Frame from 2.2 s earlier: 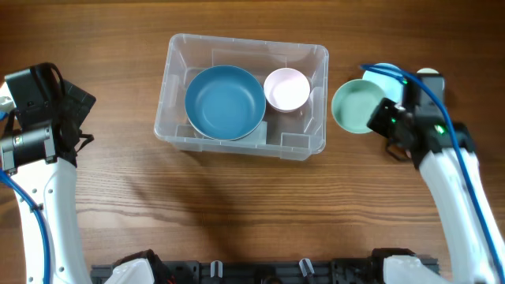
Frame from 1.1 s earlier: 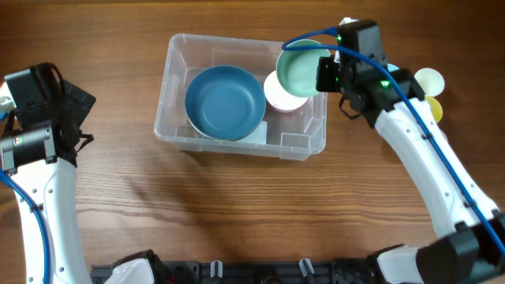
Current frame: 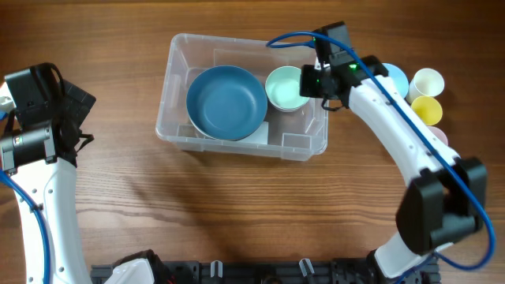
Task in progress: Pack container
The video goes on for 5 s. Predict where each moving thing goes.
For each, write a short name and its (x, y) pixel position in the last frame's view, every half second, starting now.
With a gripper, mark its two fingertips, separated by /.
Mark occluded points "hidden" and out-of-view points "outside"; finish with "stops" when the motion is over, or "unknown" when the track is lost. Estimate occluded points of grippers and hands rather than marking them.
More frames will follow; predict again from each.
light blue bowl: (387, 84) (383, 84) (383, 84) (383, 84) (383, 84) (383, 84) (383, 84) (377, 82) (369, 74) (372, 55) (354, 57)
robot's right gripper: (306, 83)/(322, 85) (397, 84)/(411, 94) (383, 95)/(390, 108) (377, 101)/(381, 115) (376, 94)/(378, 110) (382, 92)/(384, 108) (380, 97)/(381, 109) (380, 103)/(380, 106) (375, 102)/(375, 103) (401, 75)/(401, 75) (346, 70)/(346, 70)

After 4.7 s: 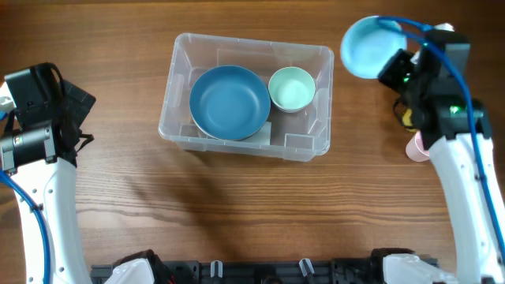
light blue bowl: (372, 47) (341, 63) (311, 78) (292, 88) stops
robot's right gripper: (395, 61)/(395, 61) (334, 75)/(334, 75) (320, 78)/(330, 79) (319, 84)/(332, 85) (303, 86)/(303, 86) (303, 104)/(303, 104) (351, 86)/(352, 86) (453, 141)/(455, 142) (415, 143)/(426, 150) (406, 136)/(428, 146) (410, 137)/(426, 144)

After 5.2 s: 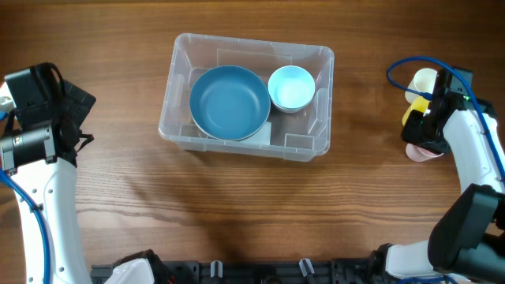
pink cup: (427, 144) (427, 147) (427, 158) (378, 122) hidden hidden hidden hidden hidden hidden (286, 126)
robot's right gripper: (411, 138)/(425, 143) (415, 143)/(417, 143) (412, 152)/(412, 152) (376, 117)/(376, 117) (314, 115)/(314, 115) (287, 122)/(288, 122) (281, 125)/(282, 125) (276, 125)/(282, 120) (274, 121)/(284, 115) (401, 79)/(438, 85) (410, 95)/(440, 100)

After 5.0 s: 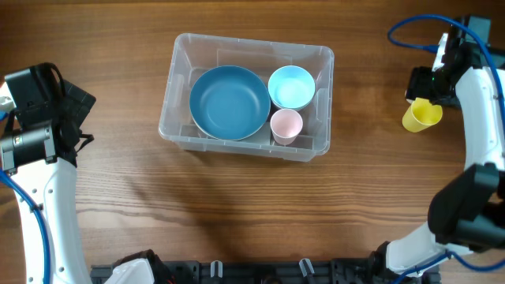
yellow cup: (423, 114) (423, 114) (420, 121) hidden hidden hidden hidden (287, 122) stops
robot's right gripper: (412, 93)/(443, 99) (398, 111)/(417, 116) (405, 117)/(406, 118) (388, 79)/(389, 80) (281, 115)/(281, 114) (275, 119)/(276, 119) (281, 122)/(282, 122) (277, 124)/(286, 118) (365, 80)/(384, 80) (431, 60)/(457, 66) (415, 80)/(421, 81)

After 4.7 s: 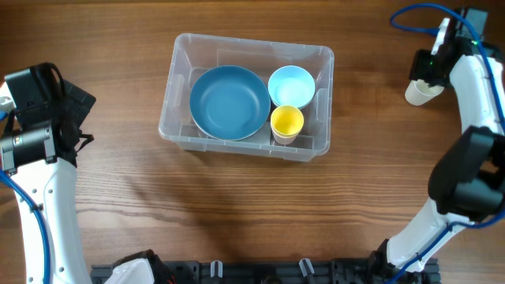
cream cup: (425, 87) (427, 89) (395, 51) hidden hidden (288, 119) stops
robot's right gripper: (416, 71)/(439, 76) (416, 82)/(417, 82) (390, 52)/(390, 52) (291, 109)/(291, 109) (276, 118)/(285, 113) (343, 72)/(391, 69) (362, 66)/(412, 67) (368, 63)/(419, 64) (432, 150)/(501, 139) (367, 140)/(414, 135) (347, 149)/(391, 139)

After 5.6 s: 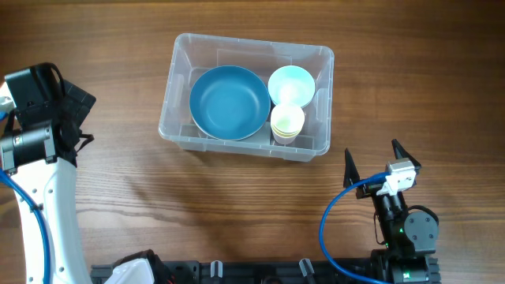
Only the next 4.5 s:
robot's left gripper: (45, 136)/(72, 97) (45, 136)/(72, 97) (46, 136)/(72, 97) (22, 166)/(56, 129) (30, 258)/(63, 238) (76, 188)/(107, 166) (121, 155)/(156, 145) (126, 153)/(167, 151) stops

